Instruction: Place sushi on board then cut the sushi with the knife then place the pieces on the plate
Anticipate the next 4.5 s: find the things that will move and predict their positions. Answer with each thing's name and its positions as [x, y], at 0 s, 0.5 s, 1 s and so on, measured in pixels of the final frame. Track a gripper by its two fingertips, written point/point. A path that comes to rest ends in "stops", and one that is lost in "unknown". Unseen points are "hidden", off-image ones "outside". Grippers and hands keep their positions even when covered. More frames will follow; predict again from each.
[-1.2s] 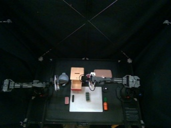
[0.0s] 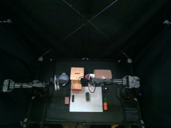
red plastic knife: hidden hidden hidden hidden [91, 81] [95, 83] [94, 86] [91, 90] stops
left gripper: [68, 80]/[68, 81] [68, 80]/[68, 81] [68, 80]/[68, 81] [68, 80]/[68, 81] [68, 80]/[68, 81] [70, 80]/[70, 81] [75, 84]/[75, 86] [80, 89]/[81, 93] [84, 90]/[84, 95] [85, 91]/[85, 93]
right gripper: [90, 85]/[90, 80] [90, 85]/[90, 81] [90, 83]/[90, 82] [90, 83]/[90, 82] [93, 81]/[93, 80] [98, 83]/[98, 82] [98, 86]/[98, 85] [96, 90]/[96, 89] stops

